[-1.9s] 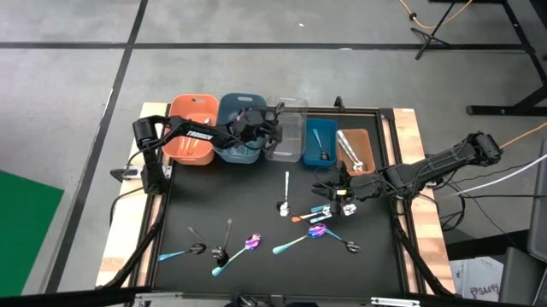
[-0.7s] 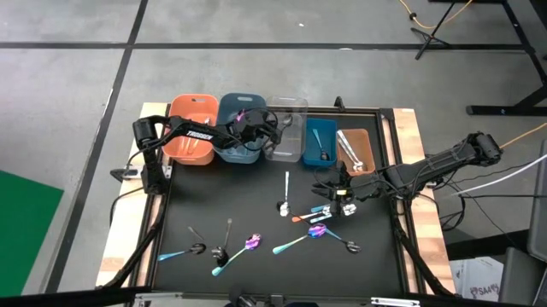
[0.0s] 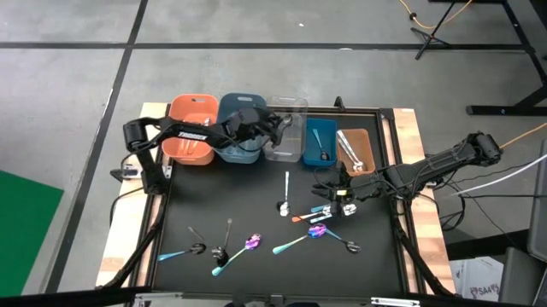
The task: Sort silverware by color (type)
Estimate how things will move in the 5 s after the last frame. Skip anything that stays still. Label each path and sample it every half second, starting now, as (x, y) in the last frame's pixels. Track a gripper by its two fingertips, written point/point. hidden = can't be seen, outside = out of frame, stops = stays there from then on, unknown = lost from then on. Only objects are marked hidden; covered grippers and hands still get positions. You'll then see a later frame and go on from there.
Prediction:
iridescent spoon: (302, 238) (302, 238) (302, 238) (302, 238) (302, 238) (302, 238) (302, 238) (301, 239) (297, 235) (292, 219) (283, 199)
robot's left gripper: (281, 118)/(283, 119) (285, 137)/(286, 139) (285, 156)/(286, 159) (284, 157)/(285, 160) (284, 157)/(285, 160) (284, 157)/(285, 160) (284, 157)/(285, 160) (284, 157)/(285, 160) (284, 161)/(285, 164) (280, 180)/(279, 182) (264, 200)/(264, 202)
robot's right gripper: (312, 191)/(313, 188) (313, 200)/(313, 197) (306, 232)/(305, 227) (305, 237)/(304, 233) (305, 237)/(303, 233) (305, 236)/(303, 232) (306, 238)/(304, 234) (304, 238)/(304, 237) (303, 236)/(303, 236) (298, 214)/(298, 214) (286, 193)/(286, 192)

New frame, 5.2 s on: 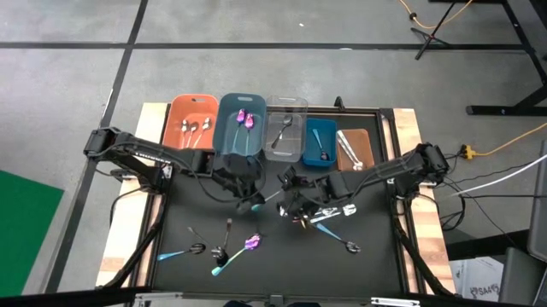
iridescent spoon: (279, 193) (276, 194) (273, 193) (272, 192) (271, 191) (264, 168) (256, 139) (248, 111) (245, 119) hidden (244, 122)
robot's left gripper: (265, 200)/(265, 202) (266, 196)/(267, 198) (266, 196)/(267, 199) (266, 196)/(266, 197) (267, 196)/(267, 196) (268, 187)/(268, 187) (266, 149)/(266, 149) (244, 122)/(244, 122) (243, 127)/(243, 127) stops
robot's right gripper: (284, 189)/(284, 189) (280, 189)/(279, 189) (277, 188)/(277, 188) (277, 188)/(276, 188) (276, 189)/(275, 188) (275, 188)/(273, 184) (287, 183)/(286, 178) (306, 181)/(305, 176) stops

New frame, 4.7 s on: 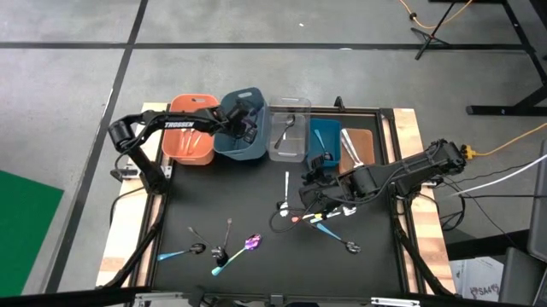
silver spoon: (335, 214) (335, 214) (335, 214) (335, 214) (335, 214) (335, 214) (335, 214) (335, 214) (335, 214) (335, 214) (347, 213)
robot's right gripper: (303, 182)/(302, 177) (303, 182)/(302, 177) (303, 183)/(302, 178) (303, 183)/(302, 178) (302, 186)/(300, 180) (295, 187)/(292, 183) (283, 192)/(283, 188) (283, 191)/(286, 189) stops

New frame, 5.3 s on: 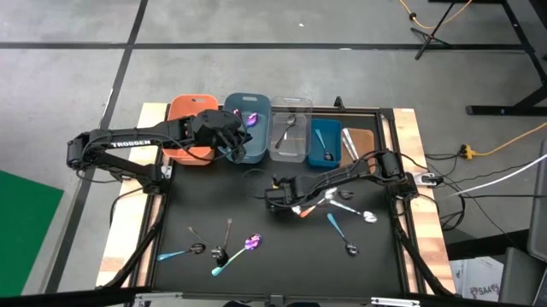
silver spoon: (288, 194) (291, 189) (294, 188) (309, 175) (324, 158) (341, 140) (353, 135) (355, 139) (355, 144) (355, 149) (355, 150)
robot's right gripper: (287, 190)/(287, 190) (288, 188)/(288, 188) (288, 186)/(288, 186) (302, 173)/(302, 173) (322, 156)/(322, 156) (345, 145)/(345, 145) (359, 132)/(359, 132) (350, 140)/(350, 140) (350, 145)/(350, 145) stops

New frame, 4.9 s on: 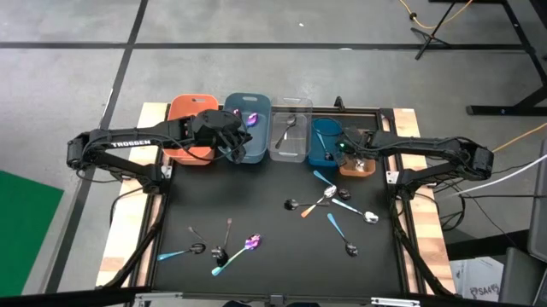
robot's left gripper: (251, 136)/(252, 138) (250, 137)/(251, 139) (247, 163)/(248, 169) (237, 204)/(235, 209) (223, 238)/(221, 242) (215, 247)/(213, 251) (211, 243)/(209, 247) (212, 243)/(210, 247) (211, 241)/(209, 245) (212, 241)/(212, 241) (222, 241)/(222, 241)

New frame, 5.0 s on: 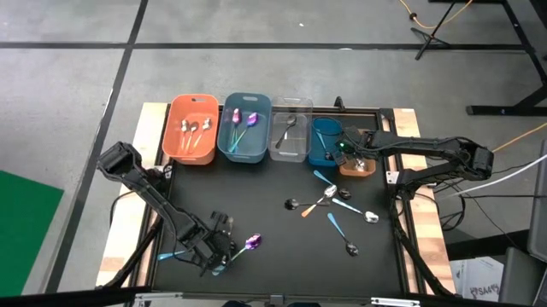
black spoon: hidden (246, 229) (288, 171) (288, 155) (288, 140) (288, 131) stops
robot's left gripper: (222, 241)/(222, 241) (252, 221)/(251, 222) (297, 169)/(297, 169) (297, 123)/(297, 123) (297, 123)/(298, 123) (295, 129)/(295, 130) (294, 129)/(294, 130) (290, 125)/(290, 126) stops
robot's right gripper: (347, 149)/(351, 147) (348, 146)/(352, 144) (340, 141)/(344, 139) (326, 149)/(329, 146) (326, 150)/(329, 148) (326, 150)/(330, 147) (326, 150)/(330, 147) (326, 150)/(330, 147) (326, 150)/(330, 147) (326, 150)/(329, 147) (319, 154)/(322, 151)

